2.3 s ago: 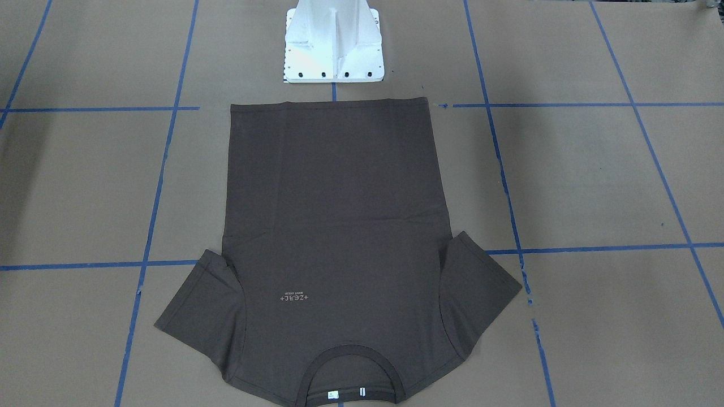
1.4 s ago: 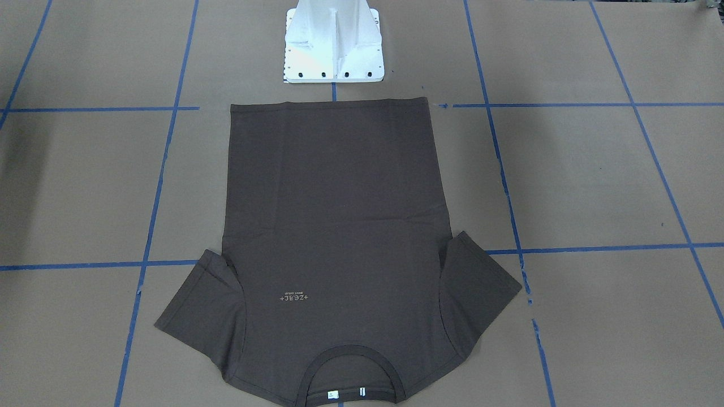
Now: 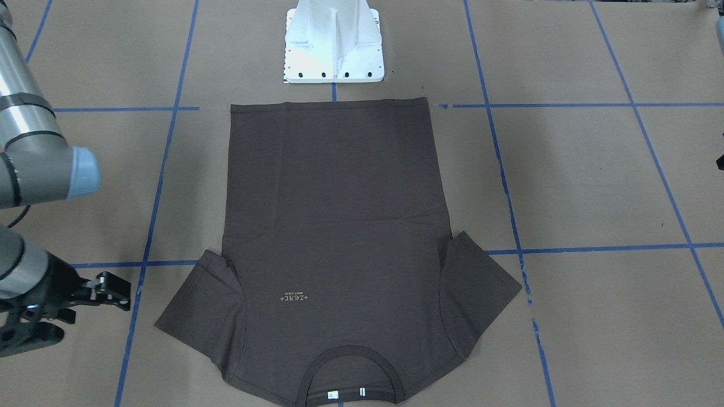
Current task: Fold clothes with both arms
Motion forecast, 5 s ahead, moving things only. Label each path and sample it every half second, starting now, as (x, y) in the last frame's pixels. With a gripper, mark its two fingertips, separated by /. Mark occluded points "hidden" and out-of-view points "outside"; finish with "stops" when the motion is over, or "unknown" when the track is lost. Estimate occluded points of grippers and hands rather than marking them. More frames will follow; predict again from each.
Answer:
robot's left gripper: outside/(719, 168) outside/(715, 184) outside/(715, 188) outside/(716, 188) outside/(716, 188) outside/(716, 189) outside/(716, 189) outside/(716, 190) outside/(717, 191) outside/(717, 192) outside/(675, 216)
robot's right gripper: (129, 307)/(78, 320) (176, 319)/(130, 329) (181, 313)/(136, 322) (184, 312)/(144, 320) (183, 313)/(149, 320) (179, 318)/(170, 320) (194, 323)/(194, 323) (248, 319)/(247, 320) (288, 310)/(285, 310) (311, 302)/(279, 310) (331, 278)/(285, 284)

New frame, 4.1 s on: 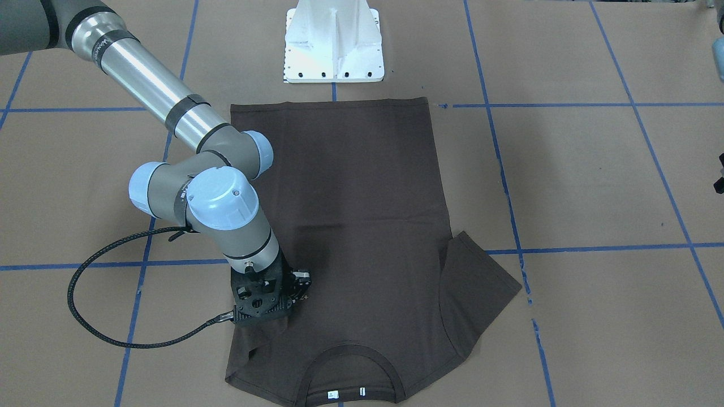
robot's left gripper: outside/(717, 191) outside/(716, 193) (701, 235)/(652, 223) (594, 266)/(552, 262) (554, 281)/(514, 282) (538, 287)/(500, 291) (534, 287)/(497, 291) (529, 287)/(494, 291) (523, 290)/(499, 292) (506, 291)/(506, 291) (477, 289)/(476, 289)
robot's right gripper: (291, 309)/(285, 311) (318, 298)/(282, 306) (327, 270)/(280, 274) (275, 229)/(227, 229) (257, 224)/(209, 225) (256, 225)/(208, 227) (256, 226)/(208, 227) (256, 226)/(208, 227) (255, 226)/(208, 227) (253, 226)/(206, 227) (248, 228)/(201, 230)

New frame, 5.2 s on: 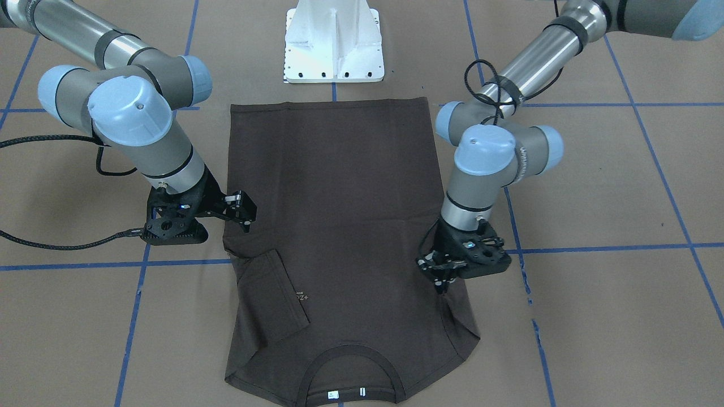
robot's left gripper: (440, 291)/(439, 291) (395, 299)/(394, 299) (393, 295)/(374, 299) (424, 255)/(385, 262) (468, 195)/(428, 198) (479, 176)/(439, 178) (478, 176)/(438, 178) (478, 176)/(438, 178) (477, 176)/(437, 179) (475, 177)/(435, 179) (472, 156)/(436, 160)
robot's right gripper: (247, 229)/(201, 231) (248, 227)/(203, 230) (248, 226)/(202, 229) (250, 187)/(208, 188) (258, 129)/(222, 129) (252, 112)/(219, 110) (253, 108)/(220, 107) (251, 110)/(223, 108) (245, 110)/(228, 109) (236, 111)/(235, 111) (238, 109)/(237, 109)

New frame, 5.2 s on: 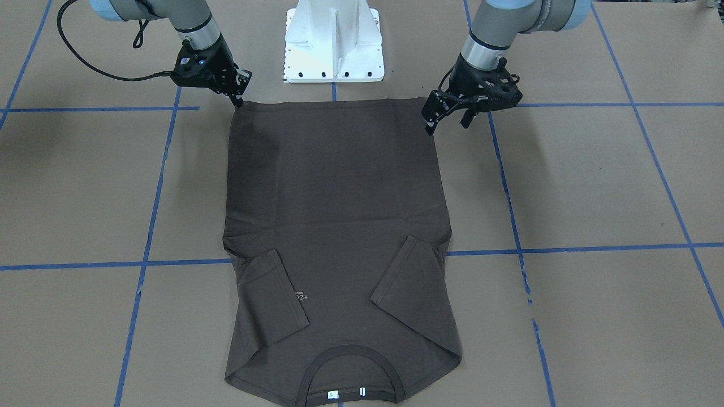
dark brown T-shirt: (338, 253) (338, 253) (338, 253) (339, 251) (340, 248) (340, 246) (334, 220) (327, 193) (323, 182) (323, 201) (324, 221)
robot's left gripper: (461, 127)/(429, 133) (437, 93)/(410, 103) (435, 95)/(409, 106) (432, 100)/(413, 109) (424, 104)/(419, 106) (417, 96)/(416, 97) (403, 67)/(402, 68) (394, 28)/(393, 28) (398, 43)/(397, 43) (416, 116)/(415, 116) (442, 180)/(441, 180)
robot's right gripper: (240, 106)/(239, 106) (243, 103)/(242, 102) (242, 103)/(241, 103) (241, 104)/(240, 104) (240, 104)/(239, 104) (235, 97)/(234, 97) (224, 59)/(223, 59) (219, 36)/(218, 36) (212, 81)/(212, 81) (222, 152)/(221, 152) (216, 204)/(215, 204)

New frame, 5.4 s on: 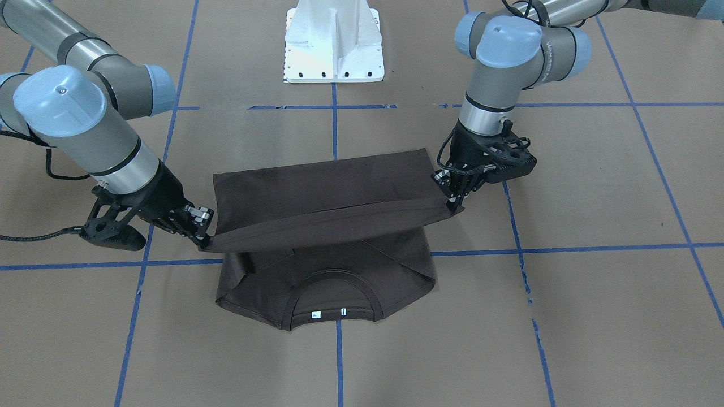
dark brown T-shirt: (325, 235) (325, 239) (325, 242) (326, 244) (327, 244) (327, 244) (322, 237) (307, 216) (293, 194) (285, 182) (280, 171)
robot's left gripper: (453, 208)/(452, 208) (458, 236)/(457, 236) (451, 256)/(450, 256) (457, 259)/(443, 264) (466, 252)/(429, 265) (458, 246)/(420, 257) (458, 244)/(419, 256) (457, 244)/(419, 255) (456, 243)/(417, 255) (448, 234)/(408, 243) (419, 186)/(386, 196)
robot's right gripper: (207, 242)/(206, 242) (196, 272)/(194, 272) (202, 284)/(201, 284) (209, 290)/(200, 288) (223, 274)/(184, 269) (222, 208)/(184, 207) (233, 190)/(199, 190) (224, 187)/(218, 186) (216, 124)/(215, 124) (226, 65)/(220, 67) (242, 69)/(213, 77)

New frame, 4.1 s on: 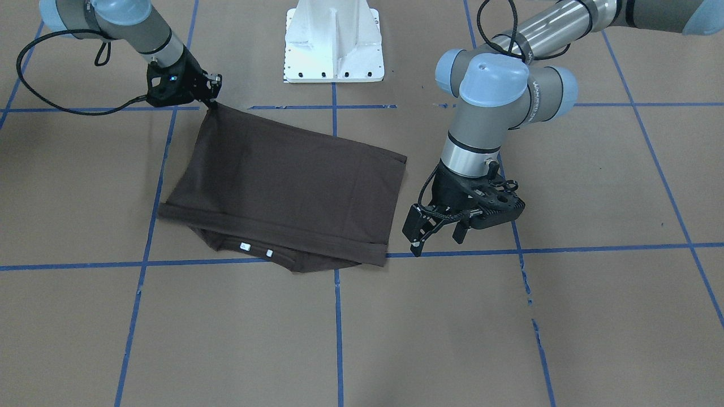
dark brown T-shirt: (290, 190) (284, 180) (278, 169) (274, 161) (274, 161) (274, 161) (275, 161) (295, 175) (312, 191) (324, 210) (336, 228)
robot's left gripper: (455, 242)/(416, 253) (443, 228)/(404, 237) (413, 174)/(382, 185) (393, 140)/(369, 153) (387, 138)/(363, 149) (384, 142)/(367, 152) (378, 152)/(378, 152) (393, 171)/(392, 171) (417, 244)/(416, 244) (411, 308)/(409, 308) (442, 315)/(411, 320)
robot's right gripper: (215, 106)/(214, 106) (230, 61)/(220, 63) (243, 74)/(209, 84) (237, 91)/(201, 102) (236, 96)/(200, 107) (236, 96)/(200, 107) (234, 98)/(199, 108) (233, 103)/(197, 112) (233, 108)/(197, 118) (241, 113)/(205, 123) (249, 126)/(213, 134)

